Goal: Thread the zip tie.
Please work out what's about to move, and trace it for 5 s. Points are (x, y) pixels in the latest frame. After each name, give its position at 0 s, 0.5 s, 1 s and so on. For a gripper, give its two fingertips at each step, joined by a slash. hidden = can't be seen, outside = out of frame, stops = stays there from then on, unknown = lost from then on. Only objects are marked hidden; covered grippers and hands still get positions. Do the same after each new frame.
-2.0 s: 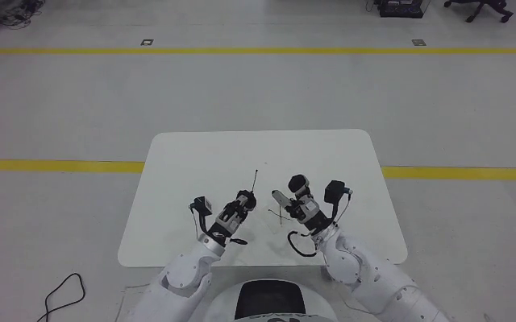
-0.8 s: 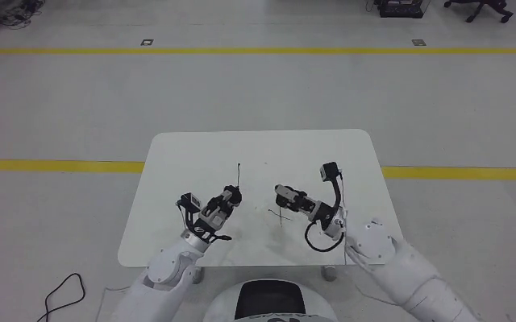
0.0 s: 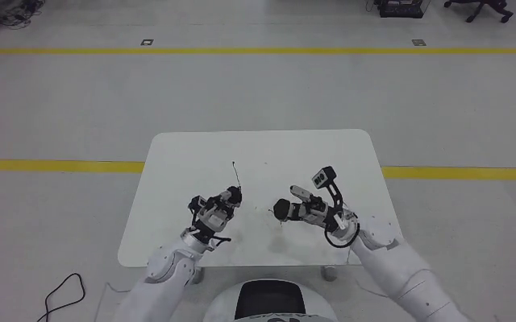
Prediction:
black zip tie: (237, 175) (236, 175) (238, 176) (245, 178) (251, 180) (254, 182) (255, 183) (258, 186) stops
robot's left gripper: (238, 188)/(237, 188) (239, 187)/(238, 186) (243, 188)/(242, 187) (251, 191)/(250, 191) (255, 192)/(255, 192) (260, 196)/(260, 195) (261, 196)/(260, 196) (263, 198)/(263, 198) stops
robot's right gripper: (293, 187)/(274, 209) (297, 185)/(275, 209) (305, 185)/(275, 215) (304, 183)/(273, 214) (304, 179)/(271, 213) (304, 175)/(270, 211) (297, 181)/(267, 212) (277, 190)/(267, 202) (273, 193)/(268, 199) (269, 196)/(267, 199) (268, 199)/(268, 199)

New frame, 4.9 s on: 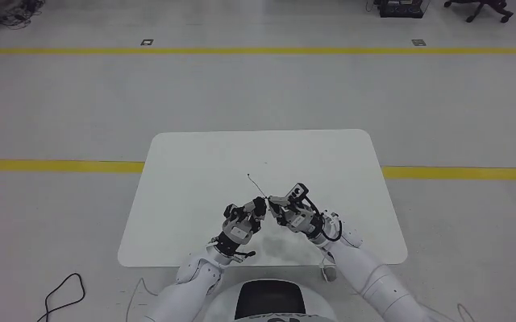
black zip tie: (258, 187) (261, 189) (263, 192) (265, 195) (267, 196) (269, 197) (271, 198) (274, 199) stops
robot's right gripper: (268, 198)/(268, 199) (270, 199)/(270, 200) (273, 199)/(273, 200) (276, 200)/(276, 200) (278, 200)/(277, 200) (279, 199)/(279, 200) stops

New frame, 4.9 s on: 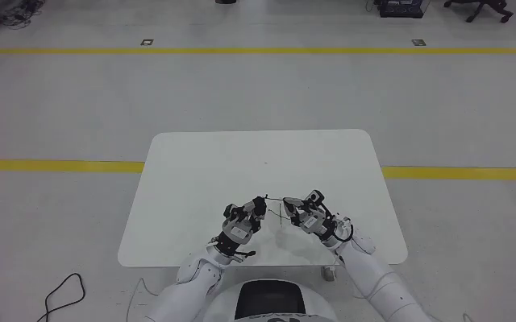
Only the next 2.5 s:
robot's right gripper: (283, 198)/(283, 199) (284, 199)/(283, 199) (307, 184)/(283, 208) (341, 174)/(305, 202) stops

